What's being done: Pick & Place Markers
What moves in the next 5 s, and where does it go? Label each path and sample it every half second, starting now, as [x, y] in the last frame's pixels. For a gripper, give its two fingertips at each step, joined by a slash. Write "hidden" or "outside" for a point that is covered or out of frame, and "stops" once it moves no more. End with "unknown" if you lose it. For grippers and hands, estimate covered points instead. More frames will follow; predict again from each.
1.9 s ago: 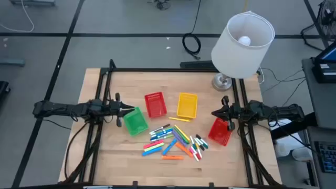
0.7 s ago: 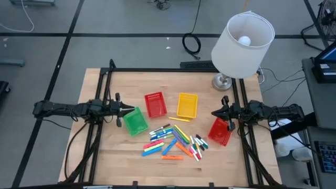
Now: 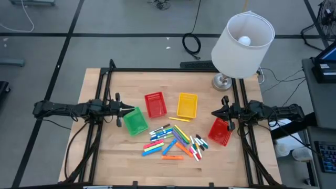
robot's left gripper: [135, 107]/[135, 109] [135, 107]/[135, 110] [135, 107]/[135, 110] [135, 107]/[135, 109] [135, 107]/[135, 109] [135, 107]/[135, 109] [132, 104]/[132, 106] [141, 120]/[141, 122] [143, 147]/[143, 150] [149, 155]/[150, 159] [148, 153]/[150, 162]

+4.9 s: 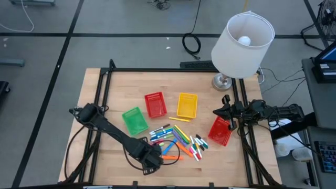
robot's left gripper: [148, 153]/[149, 161] [152, 152]/[152, 158] [153, 150]/[153, 156] [154, 149]/[154, 154] [153, 148]/[154, 154] [153, 151]/[153, 156] [153, 154]/[153, 157] [153, 156]/[153, 158] [147, 137]/[147, 139] [138, 114]/[138, 116] [135, 115]/[133, 117]

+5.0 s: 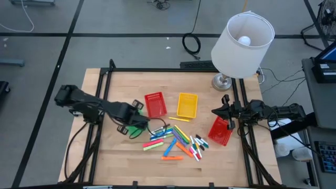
robot's left gripper: [135, 115]/[133, 117] [139, 117]/[137, 118] [135, 121]/[134, 122] [137, 121]/[135, 123] [137, 123]/[136, 125] [134, 120]/[133, 122] [136, 121]/[134, 125] [133, 114]/[132, 118] [144, 111]/[144, 112] [138, 105]/[138, 105] [138, 105]/[138, 105]

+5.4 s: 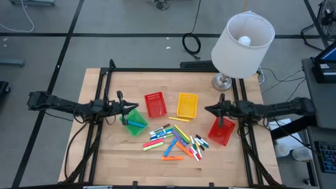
pink highlighter: [153, 143] [153, 143] [153, 143] [153, 143] [153, 143] [153, 143] [153, 145] [153, 147] [158, 162] [160, 170] [162, 177]
light green highlighter: [153, 146] [153, 146] [153, 146] [153, 146] [153, 146] [153, 146] [154, 148] [154, 150] [156, 167] [159, 175] [161, 183]
orange highlighter: [172, 158] [172, 158] [172, 158] [172, 158] [172, 158] [172, 158] [172, 158] [172, 158] [173, 165] [175, 175] [177, 182]
robot's right gripper: [205, 107]/[205, 107] [175, 120]/[175, 120] [163, 131]/[163, 131] [165, 138]/[164, 136] [166, 140]/[165, 137] [166, 138]/[165, 136] [169, 138]/[168, 136] [169, 139]/[168, 137] [167, 135]/[166, 135] [164, 133]/[164, 133] [164, 134]/[164, 133]

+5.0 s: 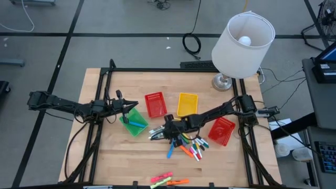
gray marker with green cap: [159, 135] [156, 124] [154, 113] [151, 101] [152, 101] [154, 101] [155, 104] [155, 107] stops
robot's right gripper: [164, 134]/[164, 133] [163, 115]/[163, 114] [159, 103]/[159, 102] [156, 105]/[156, 105] [157, 105]/[157, 105] [160, 105]/[160, 104] [159, 106]/[160, 103] [164, 103]/[165, 102] [207, 110]/[207, 110] [213, 113]/[213, 113] [209, 116]/[209, 116]

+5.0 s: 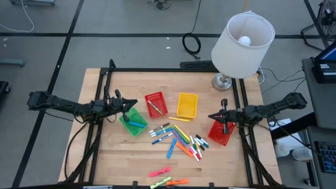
robot's right gripper: [209, 116]/[209, 116] [208, 117]/[208, 117] [195, 120]/[195, 120] [175, 121]/[175, 121] [171, 121]/[170, 119] [170, 120]/[170, 115] [172, 120]/[171, 116] [170, 118]/[170, 118] [168, 124]/[168, 124] [173, 124]/[173, 124] [176, 126]/[176, 122]

